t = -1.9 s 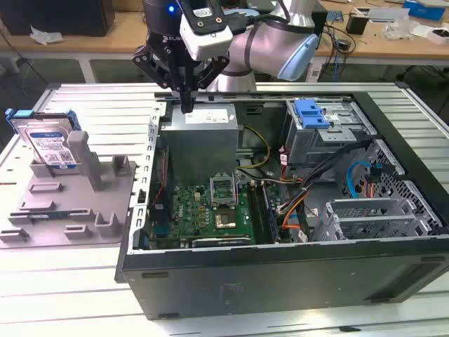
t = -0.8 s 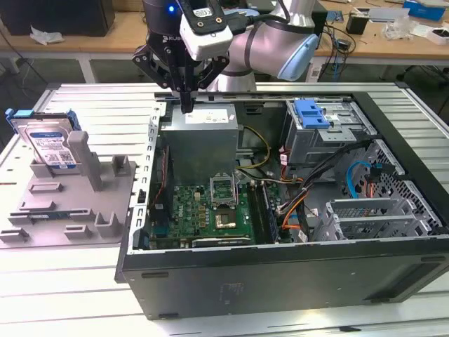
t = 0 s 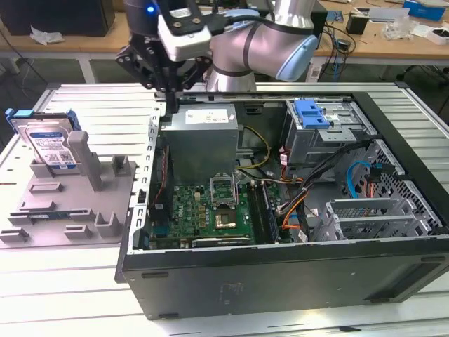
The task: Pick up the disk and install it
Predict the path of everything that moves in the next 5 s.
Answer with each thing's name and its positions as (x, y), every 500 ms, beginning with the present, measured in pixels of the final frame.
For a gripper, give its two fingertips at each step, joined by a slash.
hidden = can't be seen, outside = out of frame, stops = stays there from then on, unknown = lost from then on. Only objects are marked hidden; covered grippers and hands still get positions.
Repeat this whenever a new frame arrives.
gripper: (174, 111)/(174, 111) (159, 112)/(159, 112) (137, 112)/(136, 112) (115, 113)/(114, 113) (100, 113)/(99, 113) (86, 112)/(86, 112) (75, 110)/(75, 110) (67, 107)/(67, 107) (56, 103)/(56, 103) (49, 100)/(49, 100) (43, 97)/(43, 97)

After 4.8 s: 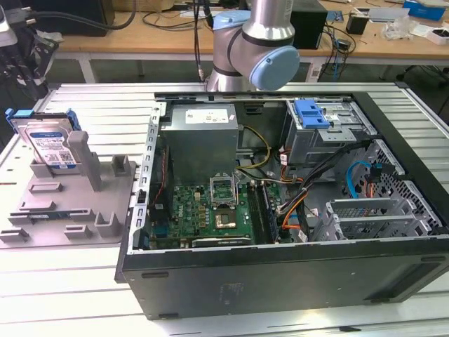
gripper: (45, 98)/(45, 98) (43, 97)/(43, 97) (43, 97)/(42, 97) (43, 97)/(42, 97) (42, 97)/(42, 97) (40, 97)/(39, 97) (39, 97)/(39, 97) (39, 97)/(37, 97) (45, 96)/(30, 98) (47, 95)/(26, 99) (47, 94)/(24, 99)

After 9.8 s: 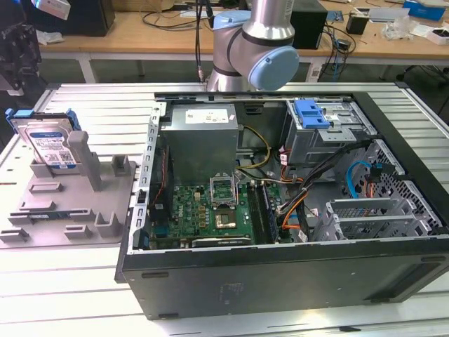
gripper: (39, 95)/(30, 107) (39, 95)/(30, 107) (39, 94)/(30, 107) (34, 94)/(25, 106) (32, 95)/(23, 107) (29, 96)/(20, 108) (28, 97)/(19, 109) (28, 98)/(20, 110) (29, 98)/(20, 111) stops

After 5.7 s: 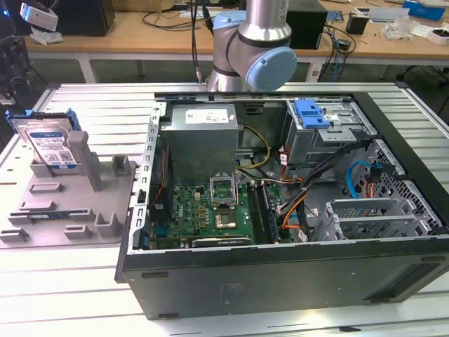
gripper: (31, 102)/(22, 115) (31, 103)/(22, 116) (31, 105)/(22, 117) (31, 106)/(22, 118) (32, 107)/(23, 119) (33, 109)/(24, 121) (34, 110)/(25, 123) (35, 112)/(26, 125) (35, 113)/(26, 126) stops

